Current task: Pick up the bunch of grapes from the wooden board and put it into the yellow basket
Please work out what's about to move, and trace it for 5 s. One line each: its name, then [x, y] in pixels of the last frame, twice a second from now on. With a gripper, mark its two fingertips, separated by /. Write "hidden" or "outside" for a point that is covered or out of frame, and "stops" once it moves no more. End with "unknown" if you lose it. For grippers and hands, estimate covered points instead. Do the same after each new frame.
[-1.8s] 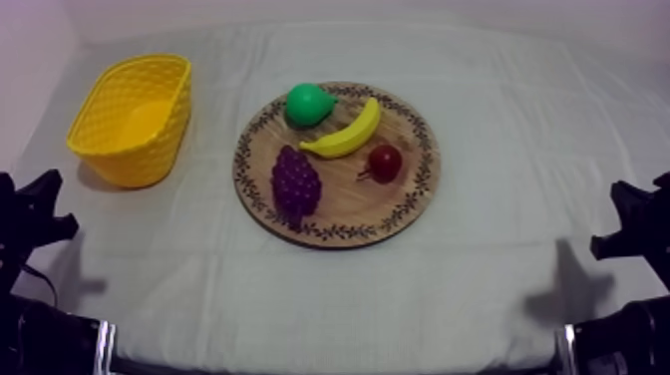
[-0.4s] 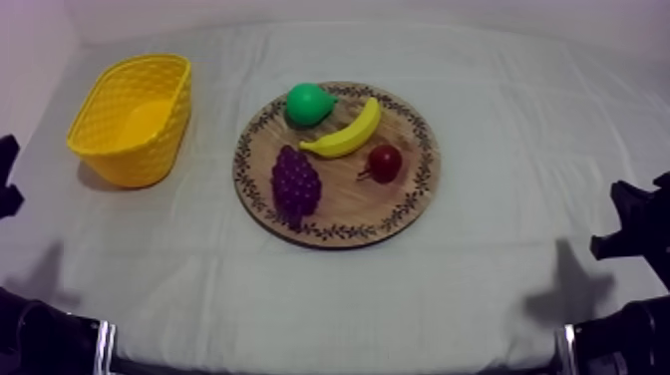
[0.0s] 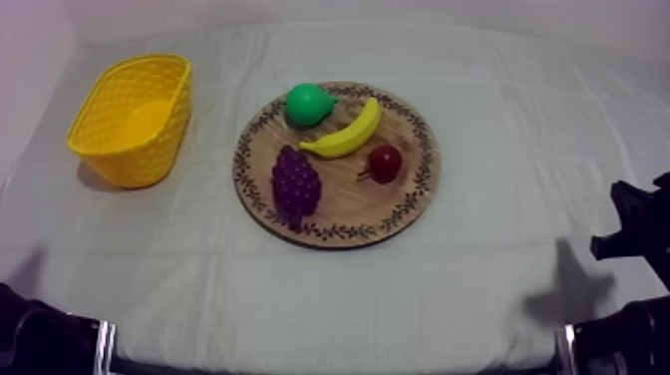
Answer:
robot's left gripper: outside outside outside [236, 13]/[236, 13] [273, 113]/[273, 113] [272, 118]/[272, 118] [258, 123]/[260, 123] [248, 138]/[258, 140] [221, 139]/[283, 154] [240, 157]/[314, 167] [252, 177]/[323, 184]

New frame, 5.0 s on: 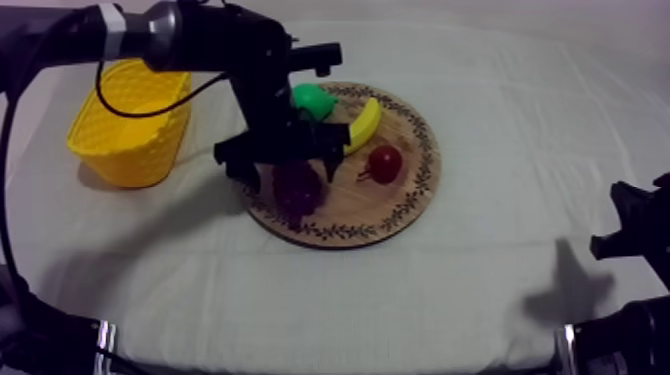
purple bunch of grapes: [296, 185] [296, 185] [295, 185] [294, 184] [278, 177] [220, 135] [154, 104] [102, 89] [104, 91] [117, 110] [130, 129]
robot's left gripper: [252, 177]/[323, 184] [253, 182]/[322, 190] [260, 181]/[318, 191] [263, 181]/[313, 190] [247, 177]/[298, 185] [199, 133]/[255, 131] [113, 134]/[163, 123] [76, 95]/[120, 83] [84, 101]/[125, 97] [84, 105]/[136, 101] [80, 103]/[137, 98]

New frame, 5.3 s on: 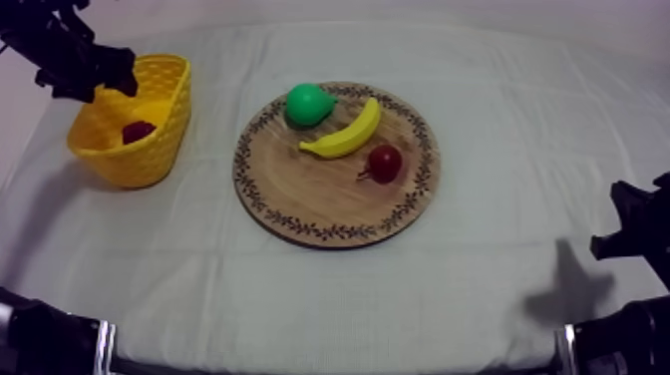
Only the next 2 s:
robot's left gripper: [90, 101]/[135, 100] [100, 122]/[119, 122] [89, 173]/[102, 176] [87, 220]/[91, 221] [74, 196]/[75, 196]

